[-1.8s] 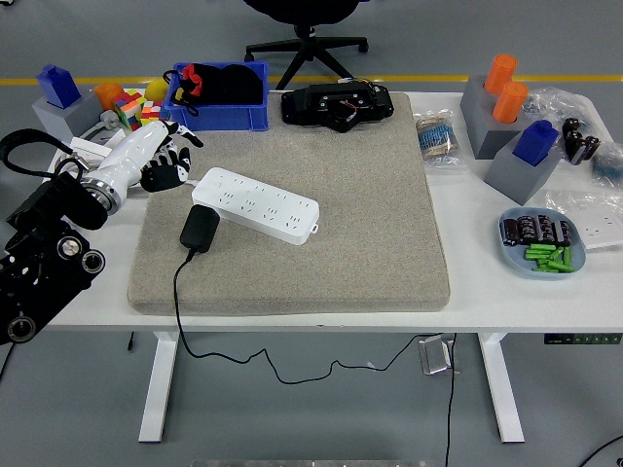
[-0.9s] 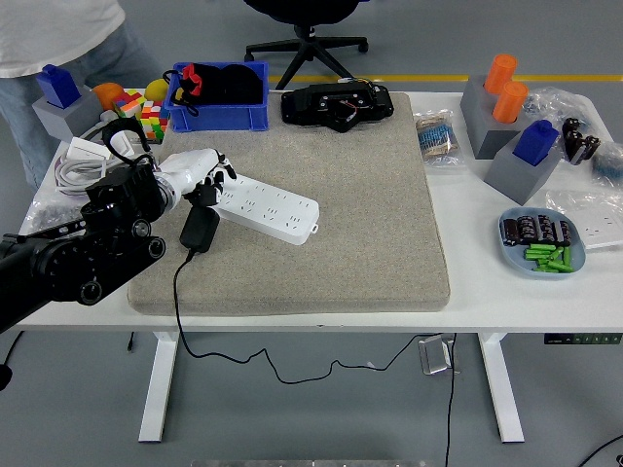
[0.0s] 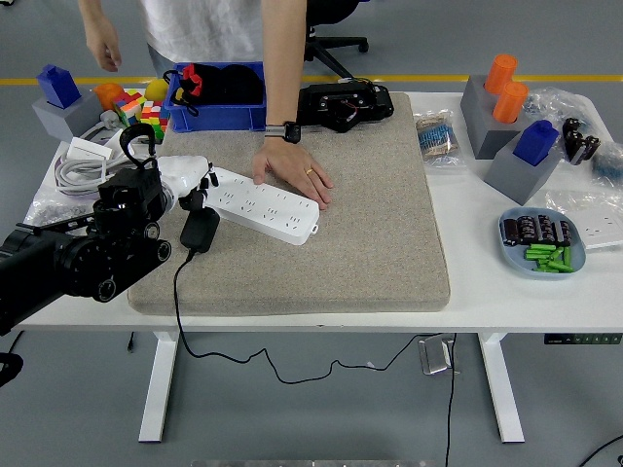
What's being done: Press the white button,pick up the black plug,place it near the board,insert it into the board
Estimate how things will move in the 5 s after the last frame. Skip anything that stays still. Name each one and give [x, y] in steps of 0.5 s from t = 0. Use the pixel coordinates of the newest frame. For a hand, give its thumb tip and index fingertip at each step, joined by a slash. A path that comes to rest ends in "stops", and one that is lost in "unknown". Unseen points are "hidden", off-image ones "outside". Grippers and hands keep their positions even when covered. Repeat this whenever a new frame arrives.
black and white robot hand: [205, 181]/[216, 185] [203, 183]/[214, 187] [210, 161]/[220, 164] [220, 158]/[233, 153] [220, 211]/[200, 159] [216, 229]/[193, 180] [211, 245]/[191, 200] [205, 243]/[189, 199] [216, 237]/[191, 190] [224, 236]/[190, 186] [225, 243]/[200, 198]
human hand on the left: [119, 64]/[114, 71] [132, 85]/[119, 94] [149, 89]/[119, 95] stops

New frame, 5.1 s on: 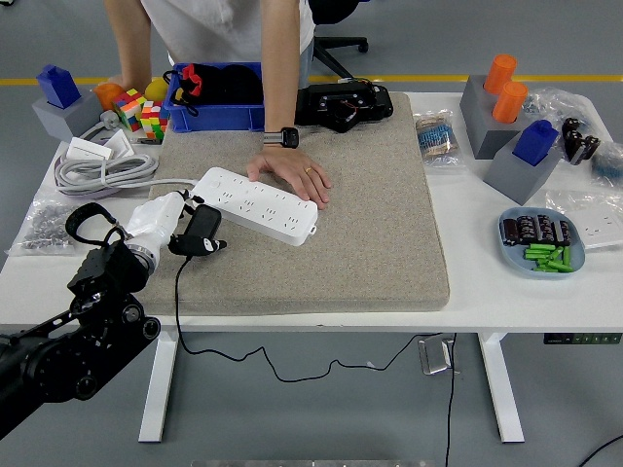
black plug adapter: [201, 228] [200, 229] [198, 228] [200, 221] [208, 204] [214, 199] [216, 200] stops
black and white robot hand: [226, 244]/[202, 201] [216, 242]/[199, 204] [214, 240]/[200, 203] [216, 232]/[203, 195] [225, 215]/[211, 179] [230, 209]/[217, 173] [232, 211]/[220, 176] [232, 211]/[220, 176] [232, 213]/[221, 178] [237, 218]/[220, 161] [259, 196]/[228, 132]
human hand on the left: [149, 91]/[119, 96] [149, 91]/[119, 96] [149, 91]/[119, 96] [149, 91]/[119, 96] [149, 91]/[119, 96] [149, 91]/[119, 96] [149, 91]/[119, 96] [147, 89]/[117, 94] [180, 50]/[173, 60] [179, 46]/[191, 53] [175, 44]/[190, 50]

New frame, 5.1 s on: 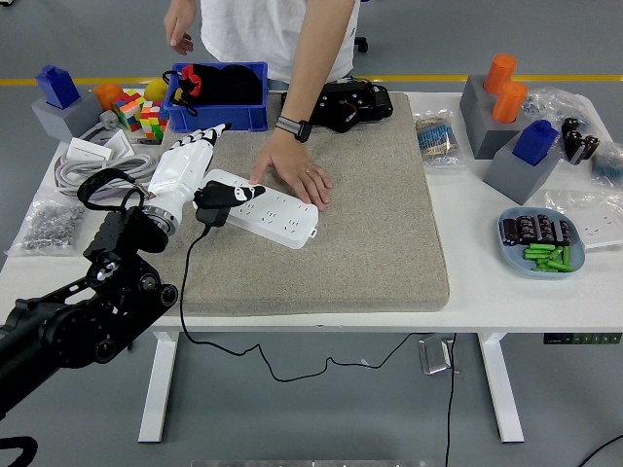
black and white robot hand: [265, 190]/[230, 125] [242, 213]/[222, 158] [239, 233]/[207, 182] [241, 233]/[217, 183] [244, 232]/[221, 183] [253, 228]/[232, 181] [252, 230]/[231, 184] [244, 192]/[221, 147] [187, 152]/[157, 113] [110, 116]/[73, 93] [93, 123]/[56, 100]
human hand on the right: [254, 183]/[308, 202] [255, 183]/[309, 202] [254, 183]/[309, 202] [254, 183]/[309, 202] [255, 183]/[309, 202] [255, 183]/[310, 202] [254, 183]/[308, 202] [264, 162]/[313, 182] outside outside outside

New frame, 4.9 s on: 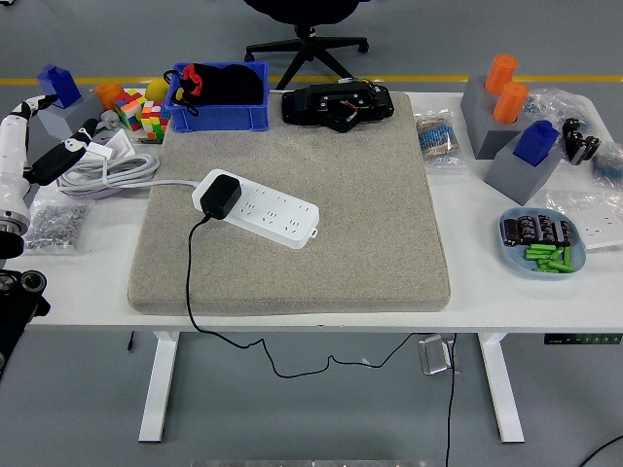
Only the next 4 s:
black and white robot hand: [95, 121]/[57, 97] [86, 132]/[51, 110] [75, 135]/[39, 114] [73, 136]/[38, 114] [74, 138]/[40, 115] [75, 135]/[41, 112] [79, 138]/[47, 115] [82, 139]/[50, 116] [83, 141]/[52, 119]

